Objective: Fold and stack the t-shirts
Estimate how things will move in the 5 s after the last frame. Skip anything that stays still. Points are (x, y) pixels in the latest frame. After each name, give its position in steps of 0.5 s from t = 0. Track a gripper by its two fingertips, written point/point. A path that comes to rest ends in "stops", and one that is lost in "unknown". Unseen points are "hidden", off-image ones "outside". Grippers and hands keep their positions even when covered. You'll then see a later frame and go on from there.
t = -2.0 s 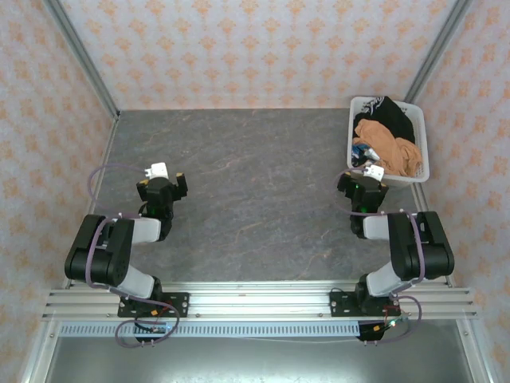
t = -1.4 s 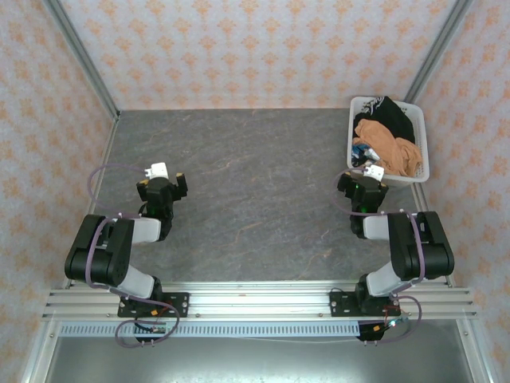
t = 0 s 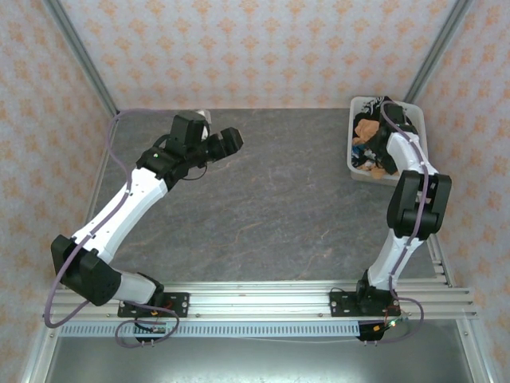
orange printed t-shirt: (382, 150) (380, 149) (363, 144) (298, 161) (232, 178) (229, 178) (231, 178) (238, 175) (241, 175) (255, 184) (266, 191)
robot's left gripper: (215, 149)/(237, 138) (213, 153)/(234, 143) (211, 156)/(231, 146) (194, 153)/(216, 143) (149, 166)/(175, 152) (182, 191)/(207, 181) (187, 216)/(208, 208) (165, 204)/(183, 190) (151, 206)/(167, 190) (168, 205)/(185, 188) (205, 206)/(219, 194)
robot's right gripper: (374, 150)/(390, 166) (375, 160)/(375, 160) (385, 111)/(386, 112) (357, 31)/(358, 31) (223, 136)/(238, 137) (271, 166)/(286, 173) (266, 189)/(270, 191) (305, 165)/(317, 170) (210, 222)/(230, 212) (272, 207)/(272, 207) (313, 210)/(313, 210)

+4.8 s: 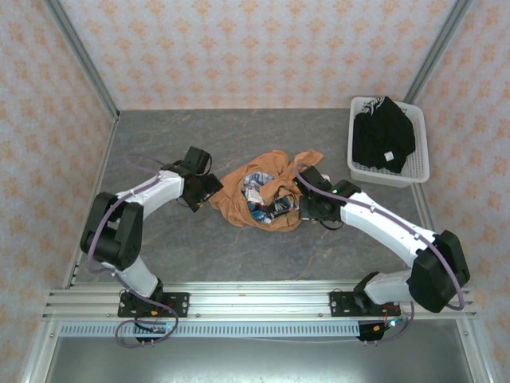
orange printed t-shirt: (266, 191) (267, 190) (264, 185) (257, 176) (256, 178) (256, 181) (255, 183) (255, 183) (255, 183) (253, 188) (251, 194)
robot's left gripper: (201, 203)/(217, 189) (220, 212)/(228, 205) (195, 166)/(195, 166) (187, 186)/(187, 186) (185, 219)/(200, 206) (195, 218)/(195, 218) (183, 186)/(194, 181) (201, 234)/(217, 230) (211, 231)/(226, 229) (192, 222)/(192, 222) (158, 224)/(158, 224)
robot's right gripper: (312, 210)/(312, 210) (316, 211)/(316, 211) (326, 172)/(326, 172) (333, 171)/(333, 171) (339, 218)/(339, 218) (340, 217)/(340, 217) (339, 208)/(339, 208) (337, 208)/(337, 208) (336, 210)/(336, 210) (337, 211)/(337, 211) (336, 223)/(352, 229)

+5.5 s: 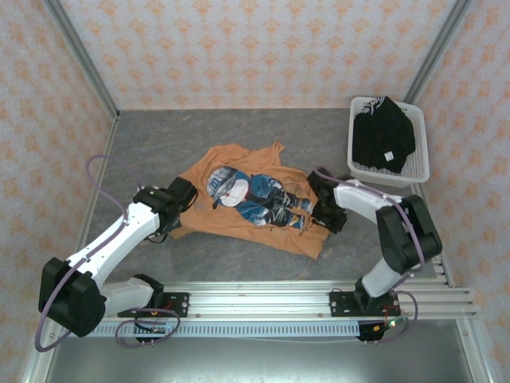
orange printed t-shirt: (249, 200) (248, 195) (246, 191) (246, 189) (246, 180) (246, 171) (233, 157) (220, 177) (219, 73) (229, 112) (239, 151)
robot's left gripper: (154, 225)/(154, 225) (151, 226)/(151, 226) (158, 228)/(158, 228) (159, 228)/(159, 228) (159, 228)/(159, 228) (161, 207)/(161, 207) (100, 148)/(100, 148) (123, 74)/(123, 74) (106, 32)/(106, 32) (170, 171)/(170, 171) (187, 233)/(187, 233)
robot's right gripper: (322, 225)/(331, 229) (320, 190)/(324, 191) (323, 211)/(335, 218) (306, 222)/(318, 229) (308, 217)/(314, 220) (311, 187)/(311, 187) (335, 129)/(335, 129) (304, 90)/(304, 90) (329, 23)/(329, 23) (316, 134)/(316, 134) (316, 202)/(316, 202)

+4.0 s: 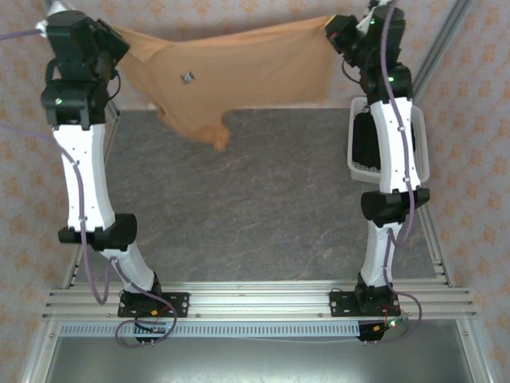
orange printed t-shirt: (219, 73) (229, 112) (239, 151) (248, 183) (252, 186) (257, 189) (258, 191) (252, 185) (236, 172) (235, 178) (233, 184)
robot's left gripper: (107, 33)/(107, 33) (168, 167)/(168, 167) (187, 232)/(187, 232) (190, 246)/(190, 246) (192, 247)/(192, 247) (190, 256)/(190, 256) (180, 233)/(189, 223) (182, 222)/(185, 219) (163, 197)/(167, 193) (160, 236)/(164, 232) (163, 161)/(166, 156)
robot's right gripper: (328, 24)/(328, 24) (316, 130)/(316, 130) (316, 202)/(316, 202) (338, 214)/(338, 214) (347, 221)/(347, 221) (351, 221)/(351, 222) (347, 208)/(358, 214) (328, 212)/(334, 214) (304, 183)/(311, 186) (304, 196)/(311, 199) (299, 185)/(307, 188)

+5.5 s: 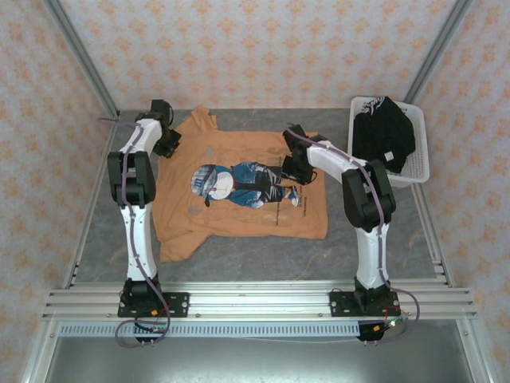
orange printed t-shirt: (233, 184) (218, 189) (229, 185) (237, 182) (237, 182) (237, 182) (237, 182) (237, 182) (237, 181) (241, 184) (245, 187)
robot's left gripper: (170, 154)/(172, 152) (146, 167)/(149, 162) (163, 161)/(166, 156) (189, 147)/(195, 140) (167, 200)/(176, 191) (169, 270)/(180, 260) (181, 263)/(182, 262) (175, 249)/(175, 249) (174, 250)/(174, 250) (177, 245)/(177, 245) (179, 237)/(179, 237)
robot's right gripper: (287, 178)/(295, 181) (279, 161)/(286, 164) (280, 151)/(286, 154) (300, 146)/(306, 149) (315, 158)/(323, 163) (304, 203)/(313, 208) (310, 205)/(319, 211) (327, 218)/(334, 223) (330, 215)/(335, 219) (334, 213)/(334, 213) (343, 210)/(343, 210)

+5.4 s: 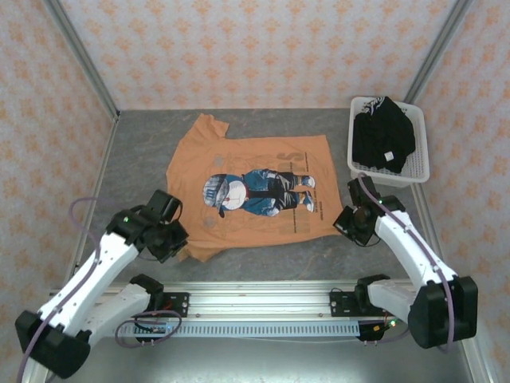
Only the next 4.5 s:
orange printed t-shirt: (249, 190) (250, 182) (250, 177) stops
white laundry basket: (388, 141) (388, 141) (388, 141) (388, 141) (388, 141) (388, 141) (388, 141) (393, 140) (400, 137) (399, 137)
robot's left gripper: (182, 246)/(182, 246) (196, 186)/(196, 186) (187, 171)/(187, 171) (188, 167)/(188, 167) (190, 163)/(190, 163) (186, 165)/(186, 165) (174, 174)/(187, 170) (178, 203)/(187, 197) (180, 201)/(186, 198) (177, 214)/(179, 212)
robot's right gripper: (344, 232)/(344, 232) (339, 214)/(339, 214) (336, 199)/(336, 199) (336, 194)/(336, 194) (335, 193)/(335, 193) (336, 189)/(336, 189) (335, 177)/(345, 185) (333, 161)/(341, 166) (352, 160)/(361, 165) (321, 186)/(326, 189)

